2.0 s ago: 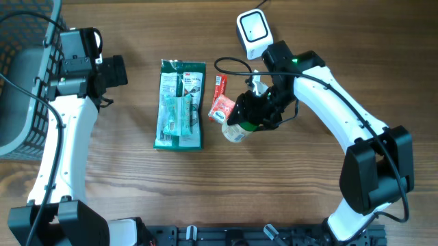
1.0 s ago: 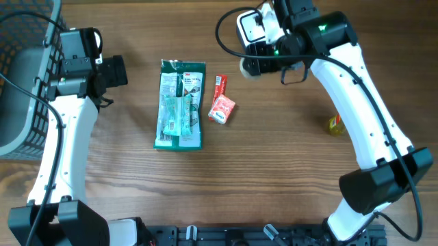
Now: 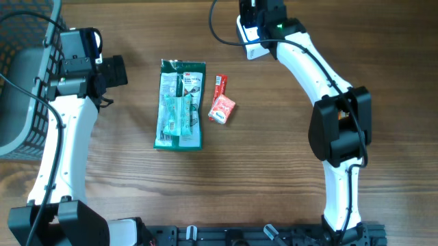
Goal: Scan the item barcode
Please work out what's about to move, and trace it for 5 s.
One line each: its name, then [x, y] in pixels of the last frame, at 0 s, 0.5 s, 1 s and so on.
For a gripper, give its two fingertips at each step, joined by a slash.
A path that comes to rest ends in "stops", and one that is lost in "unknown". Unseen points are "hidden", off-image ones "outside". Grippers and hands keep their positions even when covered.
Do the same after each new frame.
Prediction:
small jar with green lid: hidden hidden [292, 91] [294, 122] [294, 122] [299, 123] [314, 126] stops
pink tissue pack: [222, 109] [222, 109] [222, 109] [222, 109] [222, 109] [222, 109] [222, 109] [222, 109] hidden hidden [232, 111]
robot's right gripper: [245, 4]/outside [246, 5]/[266, 0] [280, 91]/[302, 86] [275, 121]/[307, 117] [270, 98]/[270, 98] [289, 120]/[289, 120] [302, 122]/[302, 122] [226, 98]/[227, 98] [199, 105]/[201, 104] [230, 131]/[234, 131] [246, 115]/[249, 114]

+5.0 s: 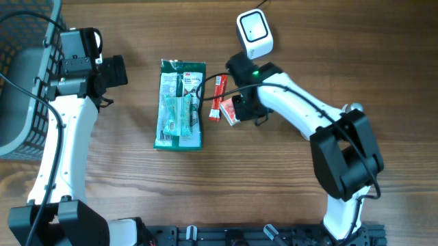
pink tissue pack: [232, 111] [234, 113] [240, 118] [254, 128] [257, 131] [257, 131] [251, 124] [241, 114] stops
robot's right gripper: [246, 115]/[249, 114] [210, 103]/[216, 101] [223, 110]/[227, 110] [234, 129]/[241, 127] [249, 125]/[259, 123] [269, 132]/[269, 132] [271, 135]/[271, 135] [256, 114]/[263, 112] [234, 90]/[240, 90] [214, 108]/[220, 107] [223, 110]/[228, 109]

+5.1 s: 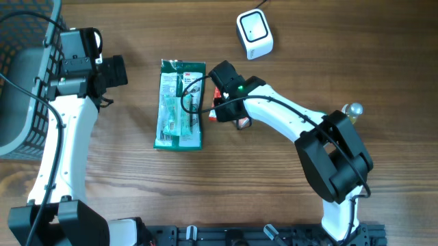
pink tissue pack: [240, 116] hidden [246, 111] [246, 111] [245, 111] [244, 109] [244, 108] [244, 108] [243, 109] [240, 110] [245, 105]
robot's right gripper: [226, 114]/[230, 113] [234, 117]/[241, 116] [255, 103]/[263, 102] [252, 109]/[259, 108] [248, 114]/[257, 113] [251, 104]/[258, 103] [249, 103]/[255, 102] [247, 102]/[255, 101] [247, 107]/[254, 106] [245, 106]/[245, 106] [253, 102]/[253, 103]

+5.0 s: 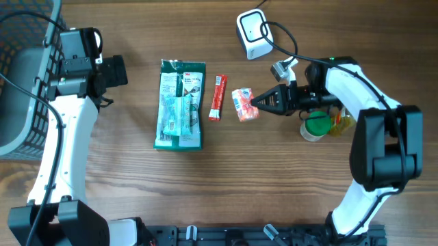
pink tissue pack: [245, 105] [247, 107] [250, 109] [254, 103] [259, 91] [263, 81] hidden hidden hidden hidden [292, 93]
robot's right gripper: [253, 102]/[253, 103] [259, 106]/[259, 106] [259, 106]/[259, 106] [258, 106]/[258, 106] [259, 105]/[259, 105] [274, 61]/[275, 61] [279, 20]/[280, 19] [266, 22]/[267, 22] [264, 23]/[265, 23] [269, 25]/[270, 25] [300, 85]/[303, 85]

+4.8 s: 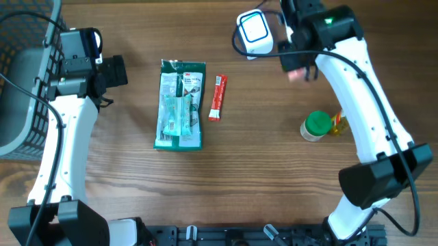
pink tissue pack: [296, 70] [285, 127] stops
red stick sachet: [218, 98] [218, 98] [218, 98] [218, 98] [218, 98] [218, 98] [225, 107] [228, 110] stops
robot's right gripper: [299, 59]/[300, 59] [289, 109]/[292, 108] [225, 101]/[245, 101] [206, 100]/[217, 99] [209, 95]/[218, 94] [214, 96]/[214, 96] [224, 116]/[228, 115] [218, 107]/[224, 104] [236, 117]/[244, 114] [231, 126]/[240, 123] [230, 124]/[238, 124]

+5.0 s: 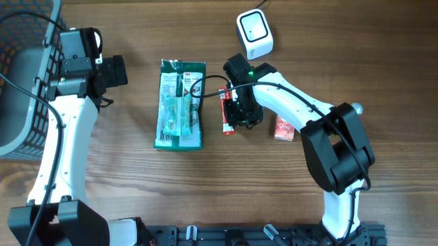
red stick sachet: [227, 111] [227, 111] [227, 111] [227, 111] [226, 112] [226, 112] [226, 114] [227, 115] [228, 115] [227, 104] [219, 106]

